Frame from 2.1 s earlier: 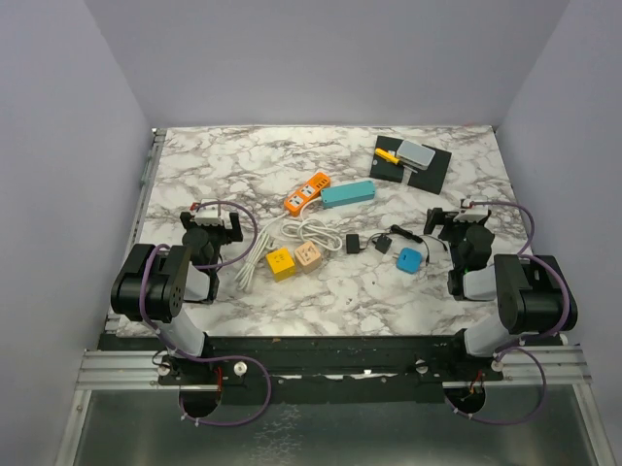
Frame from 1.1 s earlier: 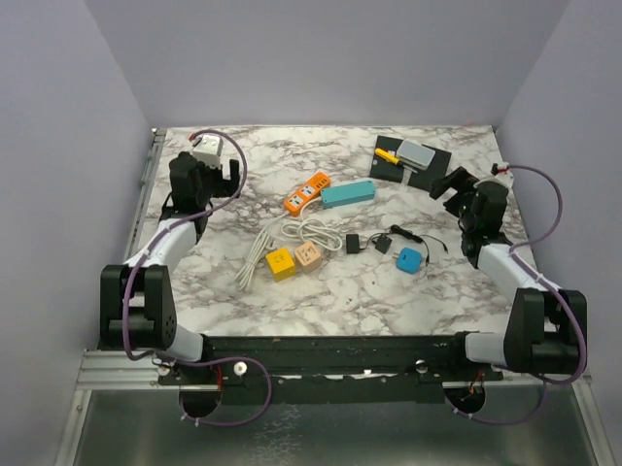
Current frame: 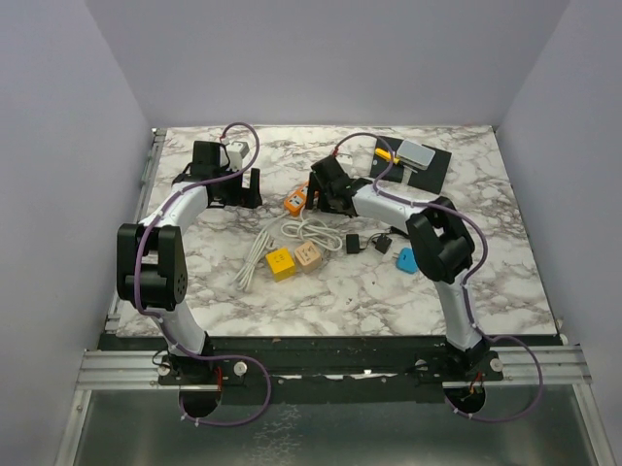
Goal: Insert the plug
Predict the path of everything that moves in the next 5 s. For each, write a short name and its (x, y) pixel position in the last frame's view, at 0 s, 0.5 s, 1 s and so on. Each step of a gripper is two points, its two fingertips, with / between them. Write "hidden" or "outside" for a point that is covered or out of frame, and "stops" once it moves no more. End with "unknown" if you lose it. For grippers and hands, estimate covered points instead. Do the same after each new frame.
teal power strip: hidden hidden (341, 194) (341, 194) (341, 194) (341, 193) (341, 191) (341, 190) (339, 177) (337, 124) (317, 164)
robot's left gripper: (233, 197)/(261, 201) (232, 195)/(260, 200) (232, 194)/(260, 198) (233, 194)/(261, 199) (233, 193)/(260, 199) (233, 193)/(261, 200) (237, 195)/(263, 201) (237, 197)/(263, 203) (238, 188)/(265, 195) (245, 151)/(269, 171) (257, 131)/(271, 174)
robot's right gripper: (309, 205)/(336, 209) (307, 210)/(321, 211) (339, 215)/(353, 216) (324, 181)/(354, 191) (330, 187)/(355, 204) (337, 184)/(360, 202) (336, 181)/(358, 201) (340, 186)/(354, 198) (340, 167)/(353, 175) (330, 110)/(346, 112) (310, 165)/(315, 159)

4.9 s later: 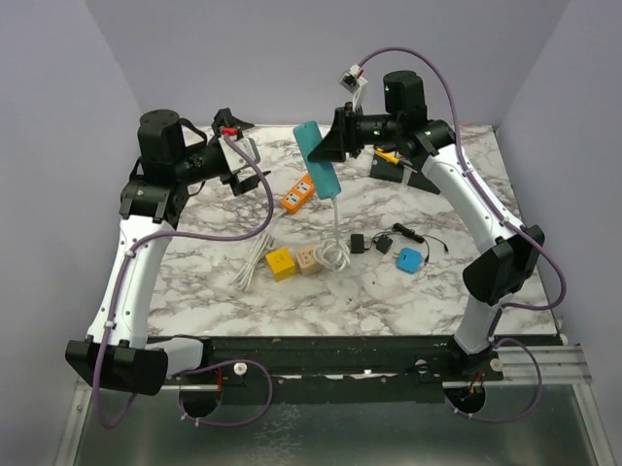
teal power strip: (317, 159) (316, 195) (306, 225) (301, 246) (305, 242) (297, 225) (296, 228) (331, 228) (374, 229) (405, 229) (386, 223)
robot's left gripper: (254, 126)/(270, 169) (281, 169)/(280, 209) (292, 185)/(283, 213) (284, 224)/(278, 233) (282, 237)/(281, 248) (276, 224)/(280, 233) (277, 229)/(281, 237) (302, 247)/(305, 255) (378, 238)/(381, 245) (388, 229)/(392, 234) (367, 219)/(372, 224)
robot's right gripper: (310, 156)/(317, 151) (310, 193)/(310, 188) (294, 222)/(293, 217) (286, 229)/(290, 218) (344, 218)/(366, 204) (358, 248)/(386, 243) (340, 269)/(366, 264) (393, 256)/(403, 256) (422, 263)/(460, 277) (430, 284)/(444, 297) (430, 298)/(430, 299)

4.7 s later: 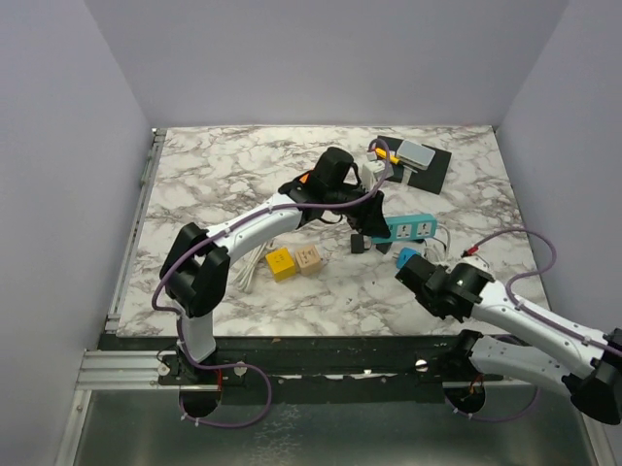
teal power strip: (404, 228) (373, 219) (386, 249) (382, 269) (369, 280) (380, 289) (382, 287) (383, 289) (384, 290) (384, 290) hidden
robot's left gripper: (385, 227)/(390, 232) (357, 221)/(362, 226) (370, 247)/(374, 253) (366, 271)/(369, 276) (348, 279)/(350, 286) (361, 287)/(363, 294) (361, 289)/(364, 295) (360, 278)/(372, 298) (363, 269)/(372, 292) (371, 277)/(372, 302) (369, 277)/(371, 302)
robot's right gripper: (426, 296)/(430, 300) (434, 294)/(434, 294) (466, 280)/(467, 282) (476, 263)/(477, 266) (437, 283)/(439, 288) (471, 275)/(472, 279) (471, 254)/(481, 269) (455, 252)/(465, 265) (440, 243)/(452, 254) (443, 251)/(449, 256) (445, 251)/(453, 258)

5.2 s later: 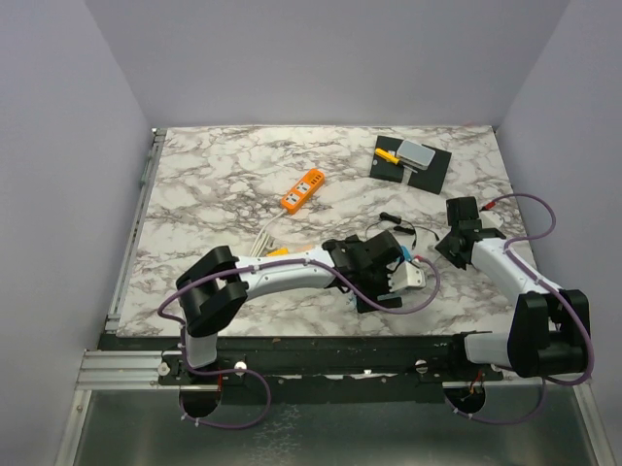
teal power strip: hidden hidden (387, 293) (384, 313) (385, 307) (385, 303) stops
robot's left gripper: (373, 279)/(376, 309) (363, 281)/(366, 296) (371, 295)/(374, 302) (366, 319)/(369, 323) (365, 312)/(371, 316) (365, 308)/(372, 312) (366, 295)/(381, 306) (358, 259)/(372, 281) (315, 209)/(334, 231) (279, 180)/(302, 197) (285, 189)/(304, 201)
robot's right gripper: (446, 251)/(454, 258) (449, 251)/(457, 259) (453, 246)/(462, 254) (428, 251)/(435, 256) (444, 263)/(451, 269) (423, 263)/(426, 266) (413, 285)/(415, 286) (413, 272)/(429, 283) (386, 261)/(402, 268) (364, 244)/(387, 252) (363, 241)/(384, 248)

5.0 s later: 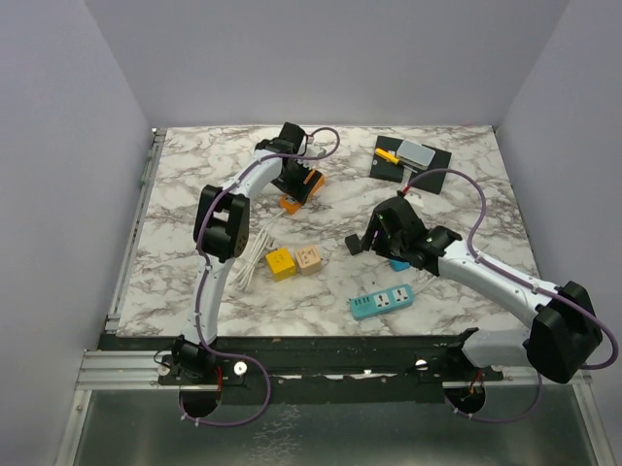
orange power strip: (302, 190) (262, 181) (230, 188) (230, 188) (230, 188) (230, 188) (230, 188) (230, 188) (230, 188) (232, 195) (236, 213)
yellow cube socket: (280, 263) (280, 263) hidden hidden hidden hidden (294, 232) hidden (294, 232) stops
beige cube socket: (308, 259) (308, 259) hidden hidden hidden hidden hidden hidden (335, 242) stops
robot's left gripper: (285, 191)/(302, 202) (233, 210)/(251, 213) (202, 241)/(231, 238) (205, 186)/(233, 191) (220, 160)/(240, 177) (233, 164)/(233, 194) (232, 184)/(217, 210) (232, 175)/(217, 201) (199, 152)/(192, 184) (176, 164)/(178, 197) (233, 191)/(222, 221)
robot's right gripper: (362, 241)/(384, 248) (318, 256)/(333, 253) (267, 272)/(273, 268) (265, 281)/(269, 278) (285, 254)/(292, 249) (302, 275)/(309, 271) (301, 271)/(317, 263) (274, 266)/(299, 253) (233, 279)/(259, 262) (250, 280)/(259, 273) (300, 300)/(306, 294)

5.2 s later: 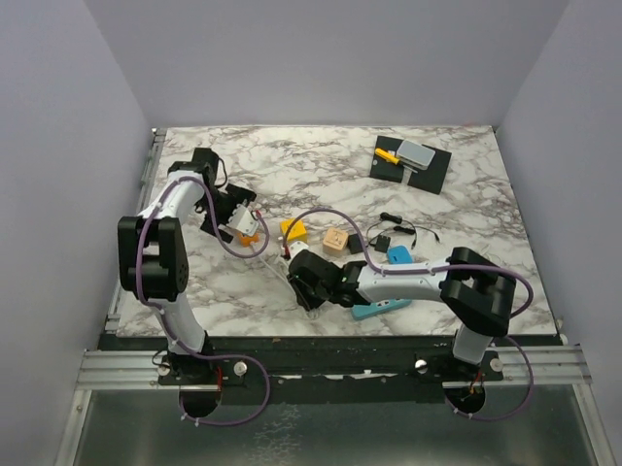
orange power strip: (238, 221) (233, 235) (227, 250) (222, 261) (222, 261) (223, 261) (229, 263) (238, 266) stops
robot's left gripper: (243, 204)/(227, 232) (252, 208)/(236, 228) (239, 248)/(231, 263) (249, 273)/(244, 291) (253, 226)/(253, 259) (205, 235)/(202, 264) (210, 248)/(206, 278) (227, 261)/(224, 291) (232, 246)/(233, 278) (246, 222)/(254, 252) (266, 198)/(272, 231)
robot's right gripper: (301, 299)/(307, 294) (315, 299)/(322, 295) (322, 288)/(330, 284) (322, 288)/(339, 281) (307, 263)/(332, 253) (287, 228)/(317, 216) (281, 233)/(309, 222) (304, 233)/(333, 222) (321, 243)/(350, 231) (323, 242)/(344, 232) (311, 218)/(333, 207)

